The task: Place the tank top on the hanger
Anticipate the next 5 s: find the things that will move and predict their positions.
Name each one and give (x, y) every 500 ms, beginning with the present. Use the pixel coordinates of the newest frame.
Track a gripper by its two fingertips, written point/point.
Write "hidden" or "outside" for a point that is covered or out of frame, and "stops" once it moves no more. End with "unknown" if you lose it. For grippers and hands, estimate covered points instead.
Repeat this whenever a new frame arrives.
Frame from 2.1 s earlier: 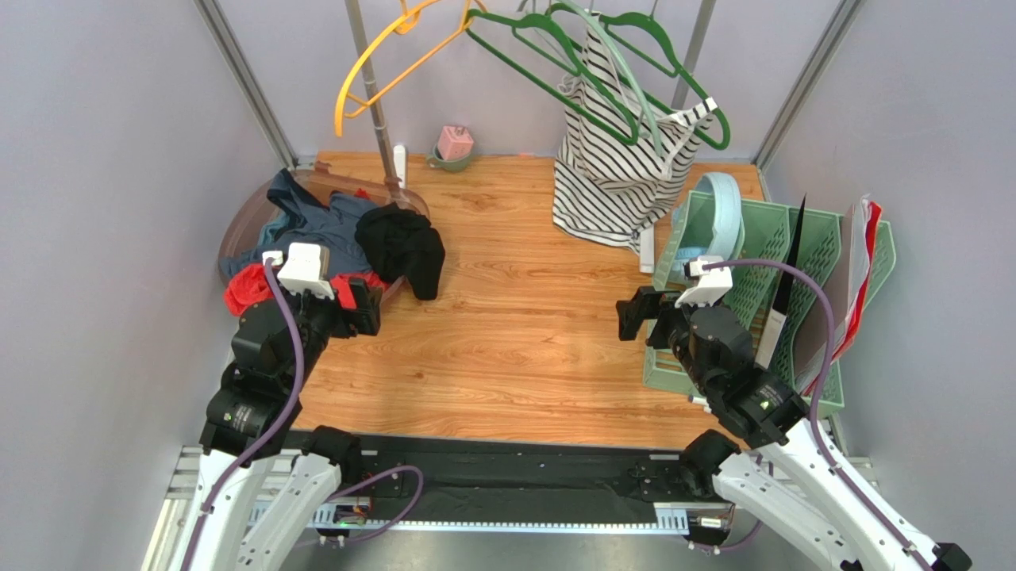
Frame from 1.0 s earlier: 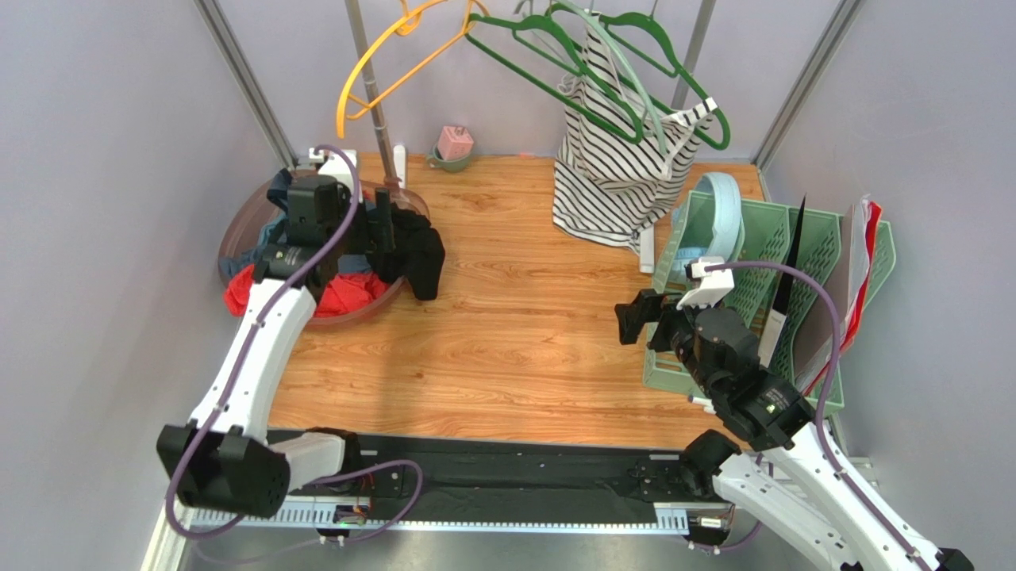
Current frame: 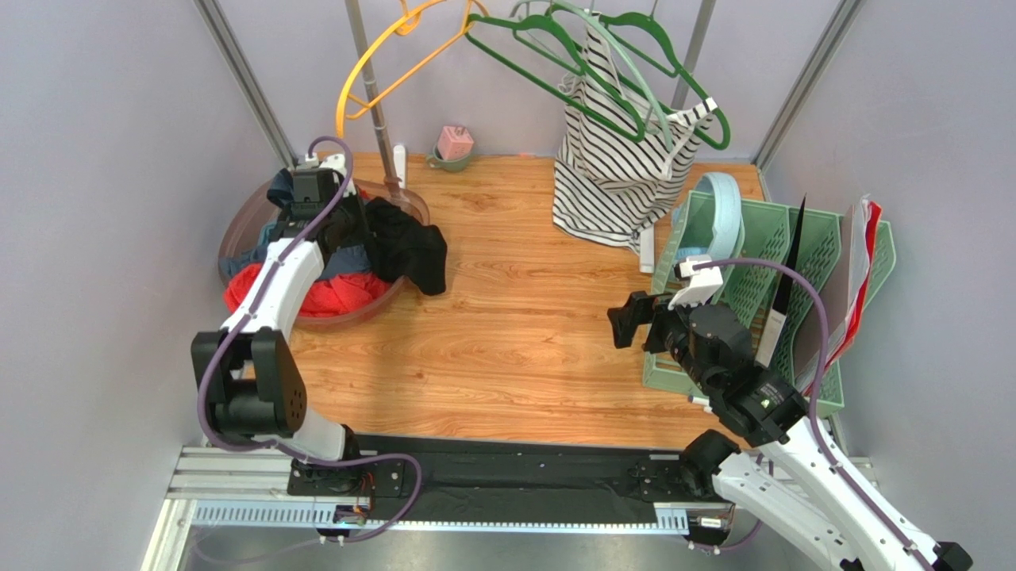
black tank top: (405, 247) (352, 240) (387, 265) (476, 303) (491, 338) stops
robot's left gripper: (371, 230)/(371, 230) (299, 201)/(299, 201) (366, 190)/(366, 190) (461, 258)/(465, 261) (436, 257)/(475, 289) (397, 247)/(442, 270) stops
robot's right gripper: (610, 311)/(657, 305) (611, 308)/(657, 301) (617, 309)/(663, 302) (621, 310)/(668, 304) (620, 311)/(668, 304) (624, 282)/(675, 271) (549, 137)/(602, 113) (549, 105)/(594, 78) (550, 97)/(594, 71) (554, 91)/(599, 64) (559, 91)/(605, 63)

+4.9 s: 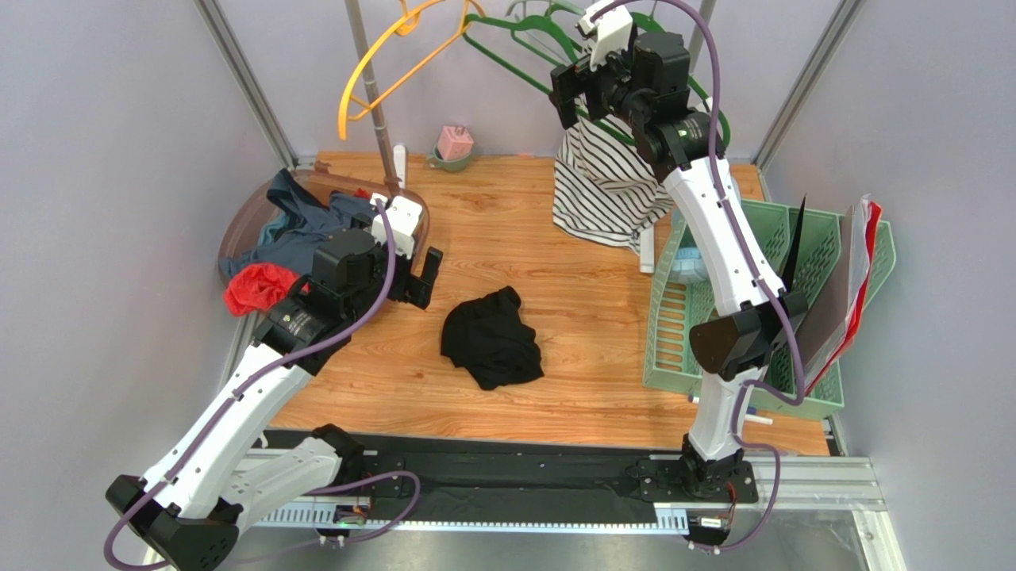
green plastic hanger: (554, 73) (557, 70) (550, 73) (540, 72) (537, 74) (551, 105) (580, 185) (600, 254) (611, 277) (614, 276) (619, 276)
robot's left gripper: (390, 249)/(437, 270) (391, 249)/(438, 271) (391, 249)/(438, 271) (391, 249)/(437, 271) (391, 249)/(438, 271) (389, 248)/(435, 269) (381, 248)/(427, 266) (462, 277)/(500, 300) (494, 269)/(526, 289) (495, 288)/(517, 300) (514, 246)/(514, 246)
robot's right gripper: (557, 92)/(602, 65) (566, 92)/(600, 71) (572, 96)/(581, 90) (565, 97)/(565, 97) (563, 102)/(563, 102) (578, 126)/(578, 126) (604, 213)/(605, 213) (620, 304)/(620, 304) (637, 309)/(637, 309) stops

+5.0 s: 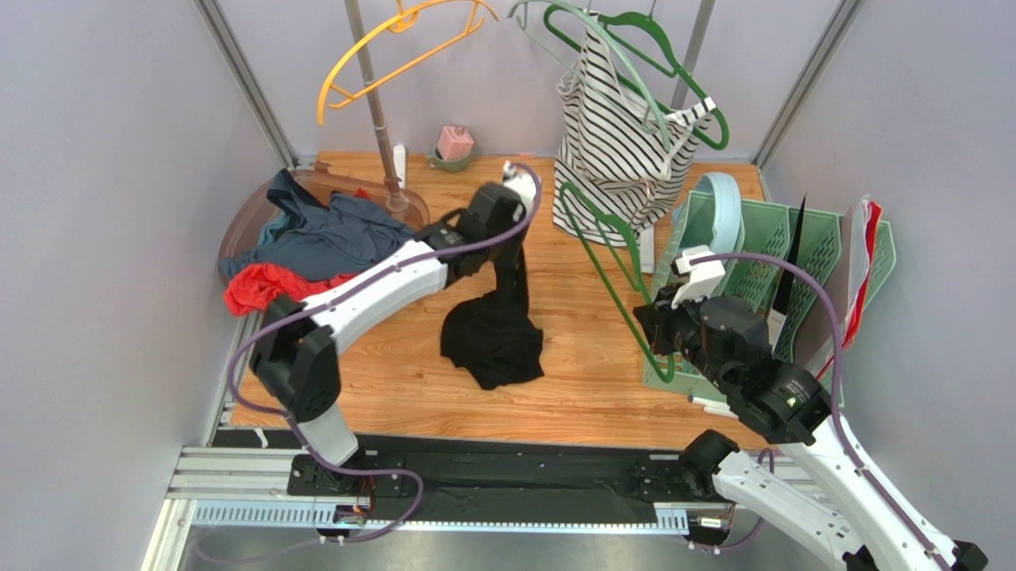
black tank top: (495, 327) (500, 237) (500, 313) (500, 314) (500, 314) (500, 314) (500, 314) (496, 298) (485, 283) (478, 301) (476, 298)
green plastic hanger: (619, 276) (629, 271) (635, 274) (627, 279) (621, 281) (621, 282) (622, 284) (621, 287) (609, 299) (570, 317) (557, 331)
robot's left gripper: (514, 245)/(514, 245) (489, 143)/(489, 143) (508, 325)/(535, 356) (443, 310)/(484, 322) (437, 334)/(473, 333) (431, 336)/(461, 331) (451, 338)/(451, 338) (458, 254)/(458, 254) (460, 208)/(460, 208) (443, 250)/(443, 250) (437, 241)/(437, 241)
robot's right gripper: (639, 309)/(639, 309) (647, 306)/(647, 306) (651, 309)/(652, 309) (646, 311)/(646, 311) (640, 315)/(640, 314) (641, 316)/(641, 316) (642, 318)/(642, 318) (641, 319)/(641, 319) (636, 333)/(636, 333) (609, 351)/(609, 351) (598, 362)/(598, 362)

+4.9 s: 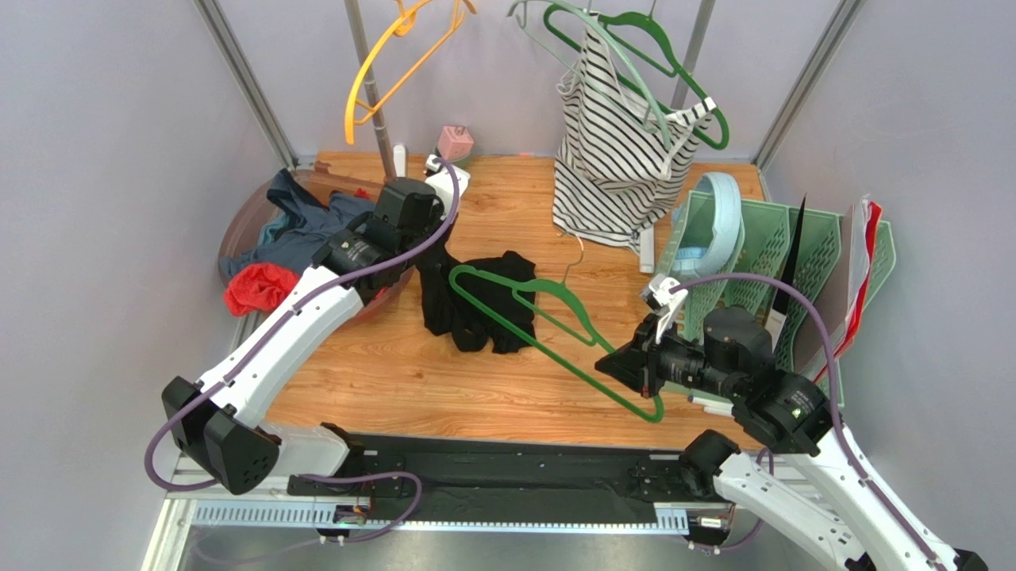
black tank top: (476, 298) (476, 298) (478, 297) (482, 295) (484, 295) (488, 296) (485, 306) (477, 329) (471, 339) (470, 349) (470, 352)
green plastic hanger: (557, 332) (551, 330) (545, 323) (542, 306) (534, 303) (533, 302) (520, 319) (508, 339) (502, 346) (498, 340) (488, 329)
robot's left gripper: (436, 241)/(436, 241) (441, 242)/(441, 242) (447, 246)/(447, 246) (451, 246)/(451, 246) (470, 247)/(470, 247) (476, 256)/(477, 257) (447, 239)/(477, 280) (480, 272)/(492, 319) (496, 303)/(499, 321) (498, 324)/(498, 324) (496, 316)/(496, 316)
robot's right gripper: (598, 363)/(598, 363) (592, 359)/(592, 359) (574, 356)/(574, 356) (582, 333)/(582, 333) (572, 333)/(572, 333) (569, 334)/(569, 334) (565, 346)/(565, 346) (557, 366)/(557, 366) (557, 368)/(557, 368) (565, 344)/(565, 344) (568, 317)/(605, 280)

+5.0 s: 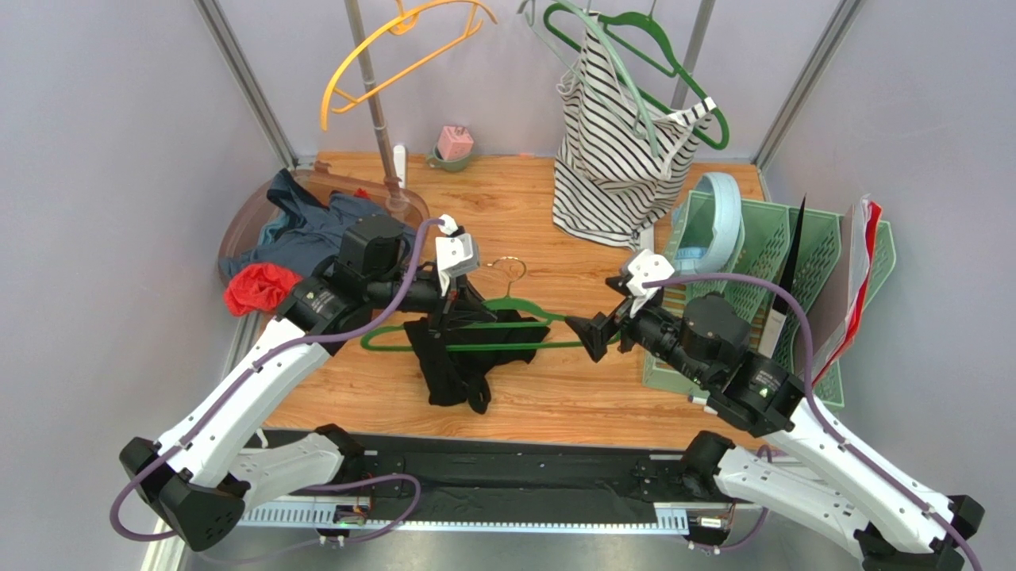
green plastic hanger: (489, 330) (472, 313) (461, 326) (459, 328) (459, 328) (459, 327) (457, 324) (466, 332) stops
robot's left gripper: (496, 316)/(496, 316) (482, 297)/(482, 297) (471, 310)/(471, 310) (469, 312)/(469, 312) (469, 313)/(469, 313) (467, 312)/(467, 312) (462, 307)/(462, 307) (475, 318)/(475, 318) stops
robot's right gripper: (568, 316)/(605, 280) (567, 327)/(598, 307) (503, 388)/(530, 380) (473, 400)/(498, 397) (463, 400)/(483, 397) (479, 393)/(479, 393) (563, 359)/(563, 359) (546, 402)/(573, 396) (506, 408)/(534, 400) (463, 423)/(488, 413) (472, 424)/(484, 420)

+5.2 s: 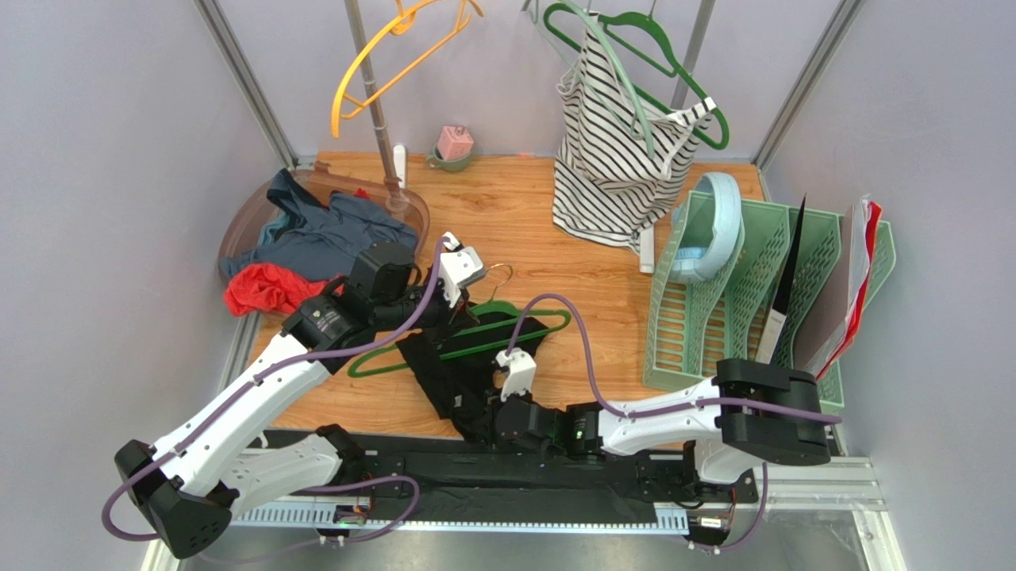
black tank top: (467, 365) (472, 362) (481, 356) (487, 351) (494, 346) (496, 347) (495, 351) (495, 353) (494, 357) (494, 368) (492, 371)
green plastic hanger: (467, 335) (466, 335) (469, 337) (474, 338) (475, 335) (474, 335) (473, 335) (476, 340) (480, 348) (484, 357) (479, 360)
robot's left gripper: (478, 321)/(478, 321) (472, 317)/(472, 317) (476, 325)/(476, 325) (479, 325)/(479, 325) (479, 325)/(479, 325) (479, 325)/(479, 325) (478, 325)/(478, 325) (478, 330)/(478, 330) (480, 338)/(480, 338) (478, 348)/(478, 348) (474, 351)/(474, 351)
robot's right gripper: (474, 423)/(482, 421) (508, 404)/(508, 404) (566, 356)/(566, 356) (597, 331)/(597, 331) (618, 321)/(618, 321) (602, 285)/(602, 285) (566, 302)/(566, 302) (558, 309)/(562, 307) (557, 331)/(591, 296) (561, 375)/(579, 329) (565, 371)/(567, 365)

